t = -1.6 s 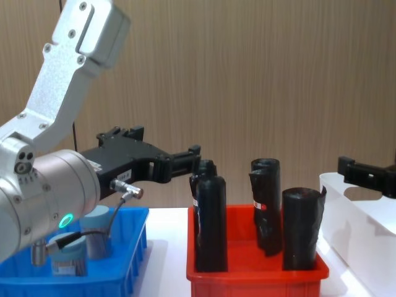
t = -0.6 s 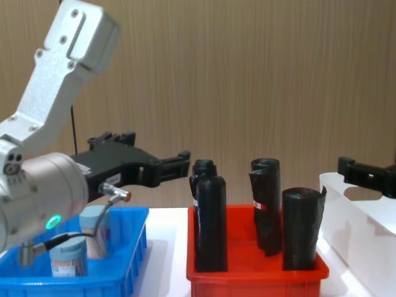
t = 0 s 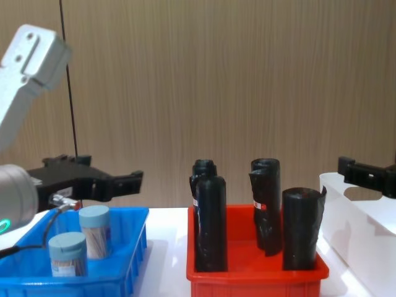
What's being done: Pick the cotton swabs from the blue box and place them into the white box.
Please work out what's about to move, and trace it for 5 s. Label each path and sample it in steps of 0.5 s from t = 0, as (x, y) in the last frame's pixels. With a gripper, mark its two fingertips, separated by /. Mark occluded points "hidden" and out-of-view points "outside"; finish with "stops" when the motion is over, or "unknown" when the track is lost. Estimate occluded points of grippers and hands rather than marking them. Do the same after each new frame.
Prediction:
clear cotton swab jar with light blue lid: (69, 260) (69, 260) (69, 260) (69, 260) (70, 259) (72, 258) (90, 239) (111, 216) (132, 192) (162, 185) (191, 188)
left gripper: (138, 182)/(86, 163) (119, 200)/(68, 187) (101, 219)/(50, 211) (87, 235)/(37, 231) (92, 243)/(47, 240) (90, 245)/(58, 241) (105, 225)/(77, 220) (124, 201)/(97, 194) (144, 176)/(117, 169) (170, 168)/(144, 159) (193, 169)/(172, 159)

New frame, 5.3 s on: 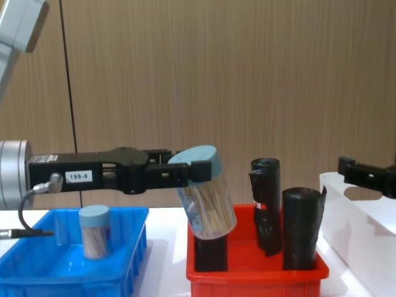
right gripper: (343, 166)/(395, 157) (342, 168)/(395, 157) (322, 184)/(371, 164) (303, 200)/(346, 172) (274, 223)/(309, 189) (245, 231)/(276, 194) (221, 233)/(252, 195) (200, 233)/(231, 194) (189, 228)/(219, 195) (189, 224)/(214, 199) (197, 221)/(221, 196)

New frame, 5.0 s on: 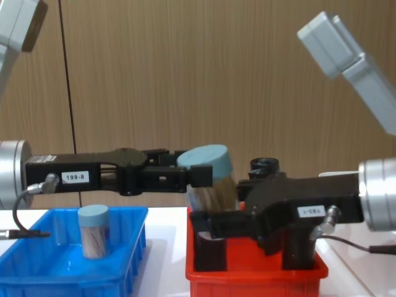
clear cotton swab jar with light blue lid: (210, 191) (267, 183) (333, 171) (387, 155) (395, 167) hidden hidden hidden hidden hidden hidden
left gripper: (205, 176)/(186, 160) (205, 176)/(186, 159) (205, 176)/(186, 159) (205, 176)/(186, 159) (205, 176)/(186, 159) (210, 180)/(186, 161) (214, 184)/(187, 164) (220, 186)/(186, 165) (222, 186)/(182, 164) (216, 179)/(171, 157) (209, 171)/(158, 147)
right gripper: (197, 221)/(221, 196) (253, 210)/(278, 188) (317, 196)/(344, 177) (368, 174)/(395, 162) (389, 178)/(395, 168) (381, 182)/(395, 172) (373, 187)/(395, 177) (359, 186)/(395, 176) (347, 178)/(395, 166) (344, 173)/(395, 162) (343, 169)/(395, 159)

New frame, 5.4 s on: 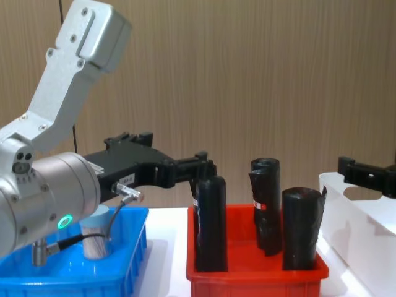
black garbage bag roll: (301, 237) (301, 237) (301, 237) (301, 237) (301, 237) (301, 237) (301, 237) (299, 219) (310, 180) (347, 134) (389, 130)
left gripper: (204, 165)/(148, 140) (199, 161)/(143, 136) (196, 158)/(139, 134) stops
right gripper: (343, 166)/(395, 157) (342, 167)/(395, 157) (338, 172)/(394, 161) (315, 194)/(367, 179) (301, 210)/(344, 192) (284, 213)/(319, 196) (282, 211)/(307, 198) (282, 186)/(307, 175) (295, 141)/(322, 131) (334, 94)/(361, 85) (374, 93)/(395, 85)

